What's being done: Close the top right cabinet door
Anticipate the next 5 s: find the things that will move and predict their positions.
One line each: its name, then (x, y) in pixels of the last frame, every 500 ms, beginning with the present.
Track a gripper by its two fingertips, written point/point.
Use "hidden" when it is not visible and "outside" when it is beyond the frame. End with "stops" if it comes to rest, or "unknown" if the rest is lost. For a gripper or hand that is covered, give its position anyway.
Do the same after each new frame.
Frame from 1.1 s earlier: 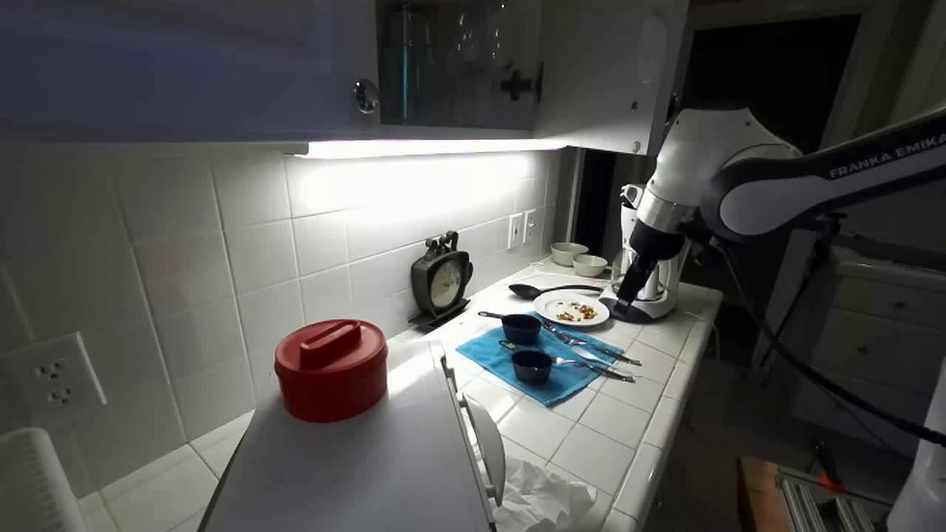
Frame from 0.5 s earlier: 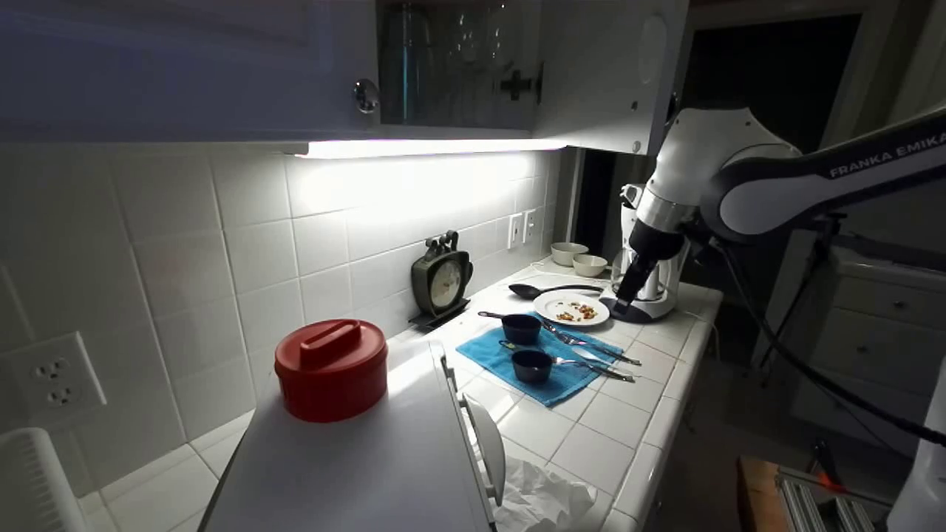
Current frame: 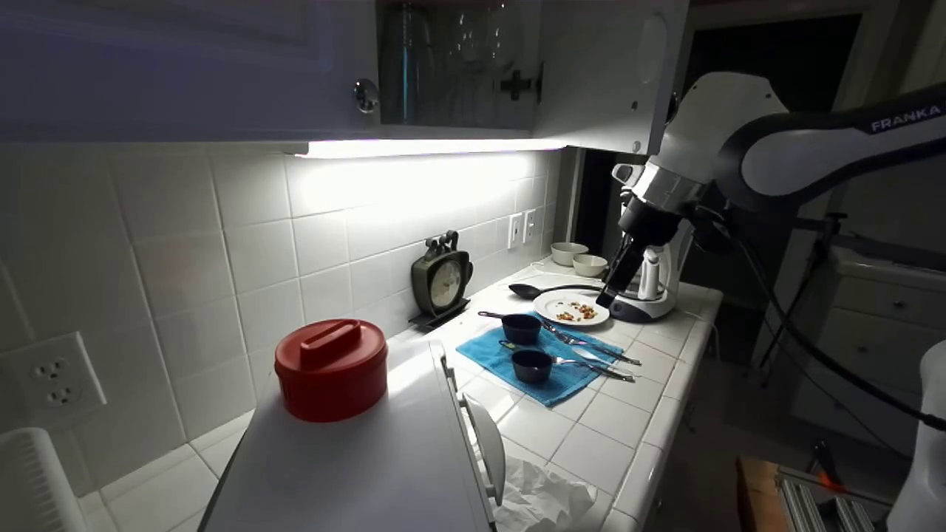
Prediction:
white cabinet door with knob: (609, 69) (609, 69) (609, 69) (609, 69) (609, 69) (609, 69) (606, 69) (603, 69) (595, 69) (578, 69) (557, 69)
gripper: (607, 283)/(602, 304) (610, 275)/(615, 298) (611, 245)/(628, 272) (617, 201)/(643, 228) (632, 161)/(659, 185) (623, 125)/(647, 147) (620, 124)/(646, 145) (614, 125)/(644, 145) (598, 129)/(632, 143) (577, 132)/(605, 146) (549, 135)/(570, 147)

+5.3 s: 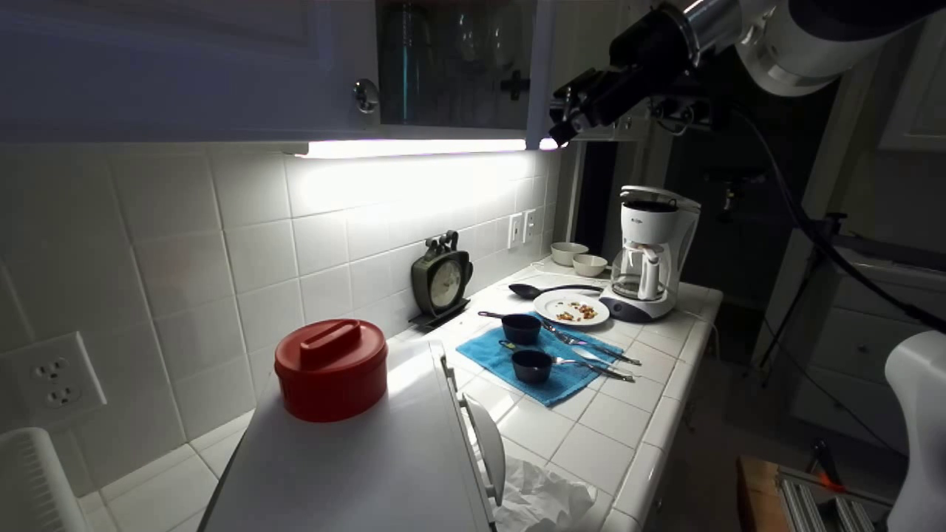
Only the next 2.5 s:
white cabinet door with knob: (542, 68) (515, 67) (482, 66) (463, 66) stops
gripper: (535, 130)/(552, 141) (516, 120)/(526, 131) (504, 115)/(509, 124) (514, 110)/(513, 112) (558, 139)/(551, 132) (606, 165)/(607, 159)

